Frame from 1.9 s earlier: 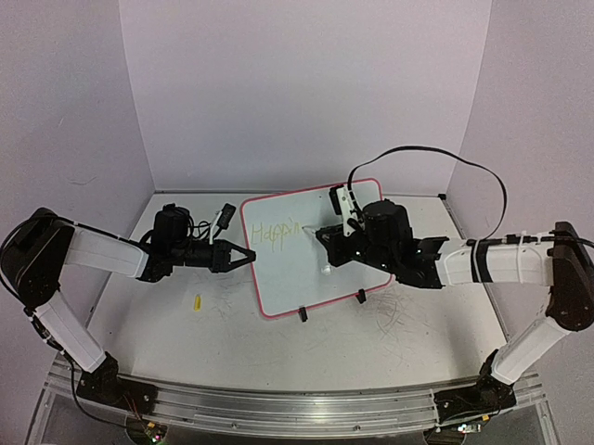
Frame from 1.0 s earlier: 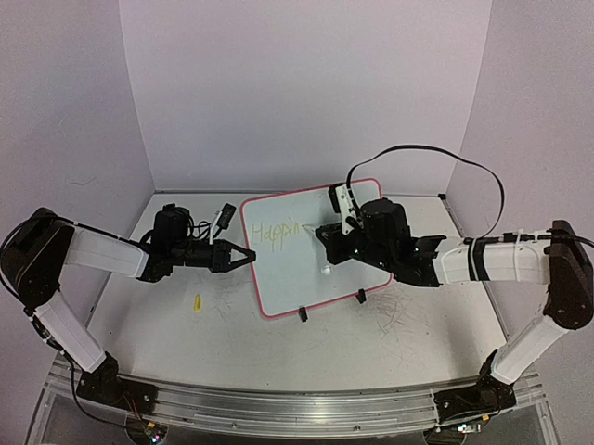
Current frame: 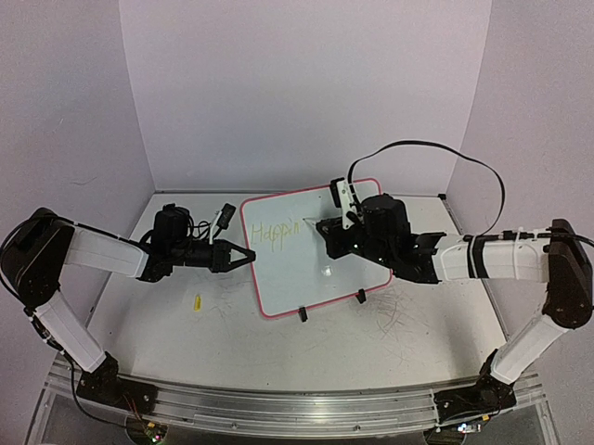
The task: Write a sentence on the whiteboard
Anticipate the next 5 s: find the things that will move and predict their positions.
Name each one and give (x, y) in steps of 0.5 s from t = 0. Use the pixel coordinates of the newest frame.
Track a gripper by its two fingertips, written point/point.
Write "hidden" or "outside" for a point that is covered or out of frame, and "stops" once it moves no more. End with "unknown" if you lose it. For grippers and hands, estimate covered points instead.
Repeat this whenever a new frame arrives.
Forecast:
white marker with yellow tip: (318, 225) (321, 230) (323, 235) (328, 228) (326, 227) (323, 229) (325, 232) (323, 237) (333, 227) stops
right gripper: (316, 222)/(316, 227) (319, 227)/(318, 232) (322, 232)/(321, 236) (326, 225)/(325, 229) (324, 224)/(323, 229) (321, 226)/(320, 231) (323, 230)/(322, 234) (321, 235)/(320, 240) (331, 224)/(330, 229) stops

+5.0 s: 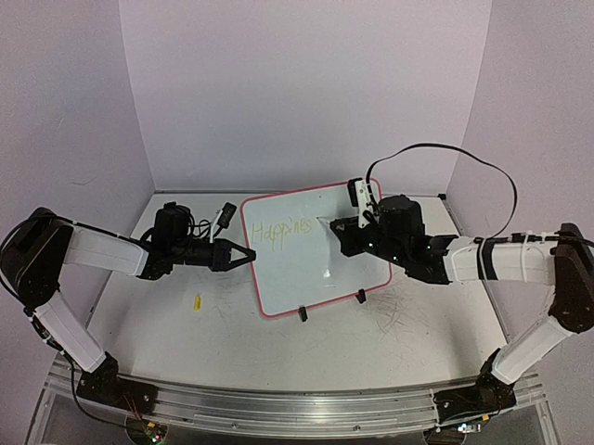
white marker with yellow tip: (332, 225) (330, 228) (332, 231) (334, 233) (330, 233) (340, 224) (362, 220) (365, 219) (357, 221) (354, 220) (348, 224)
right gripper: (330, 222)/(329, 227) (328, 225)/(327, 230) (330, 228)/(329, 232) (332, 230)/(331, 235) (328, 230)/(327, 235) (339, 222)/(337, 226) (361, 217)/(359, 222) (364, 217)/(363, 221) (355, 219)/(354, 223) (352, 218)/(351, 223) (346, 222)/(345, 226)

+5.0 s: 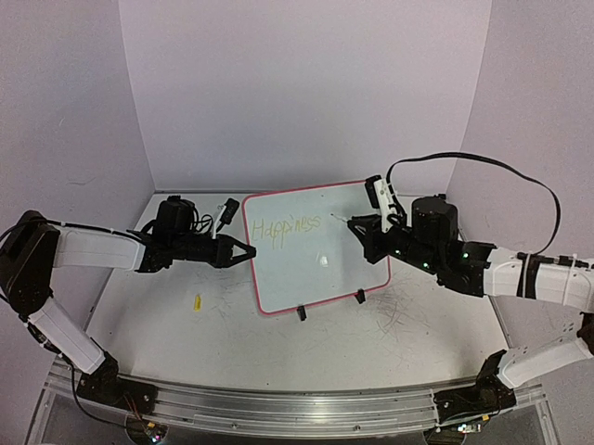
white marker with yellow tip: (350, 222) (320, 238) (314, 240) (320, 237) (362, 210) (350, 217) (347, 218) (350, 214) (349, 219) (349, 223) (350, 229)
right gripper: (348, 221)/(347, 225) (318, 235)/(317, 240) (313, 238)/(312, 242) (318, 234)/(317, 239) (360, 208)/(359, 212) (348, 215)/(347, 220) (345, 215)/(344, 220) (349, 212)/(348, 216) (347, 216)/(346, 221) (347, 220)/(346, 225) (348, 226)/(347, 231)

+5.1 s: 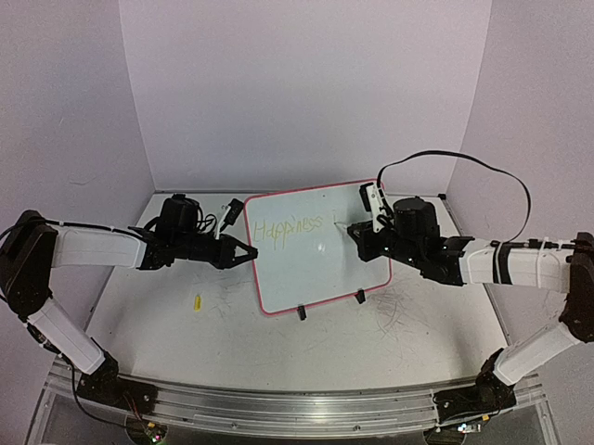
white marker with yellow tip: (350, 230) (354, 221) (353, 223) (352, 222) (355, 229) (354, 228) (354, 220) (357, 222) (358, 229) (355, 242) (339, 253)
right gripper: (348, 227)/(347, 232) (353, 218)/(352, 223) (352, 220)/(351, 225) (350, 219)/(349, 224) (353, 226)/(352, 231) (353, 226)/(352, 230) (352, 217)/(351, 222) (355, 220)/(354, 225) (356, 226)/(355, 231) (353, 239)/(352, 244) (336, 250)/(335, 255)

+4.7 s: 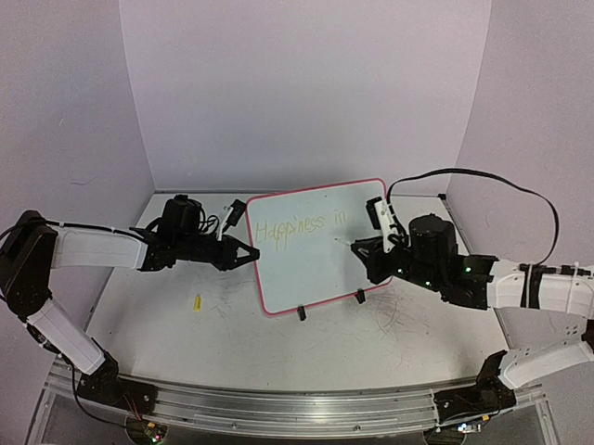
white marker with yellow tip: (354, 247) (331, 256) (311, 263) (298, 265) (291, 266) (287, 267) (281, 269) (279, 270) (281, 273) (285, 277) (283, 278)
right gripper: (352, 244)/(351, 248) (329, 253)/(328, 258) (308, 260)/(307, 265) (295, 264)/(294, 268) (289, 265)/(288, 269) (284, 265)/(283, 270) (279, 267)/(278, 271) (276, 269)/(275, 273) (279, 272)/(278, 276) (283, 275)/(282, 279) (280, 276)/(279, 281)

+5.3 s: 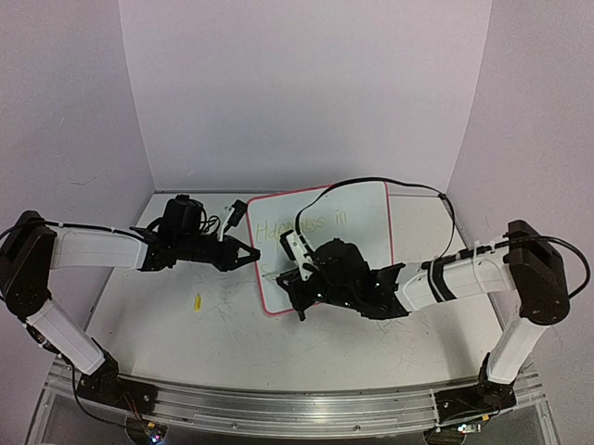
white marker with yellow tip: (279, 279) (283, 272) (286, 266) (287, 265) (288, 266) (289, 268) (289, 270) (290, 275) (291, 271) (291, 267) (291, 265)
right gripper: (277, 277)/(276, 282) (280, 270)/(279, 275) (283, 264)/(282, 268) (285, 263)/(284, 268) (286, 264)/(285, 269) (286, 266)/(285, 271) (286, 268)/(285, 273) (287, 273)/(286, 278) (288, 269)/(287, 274) (289, 265)/(288, 270) (289, 263)/(288, 268)

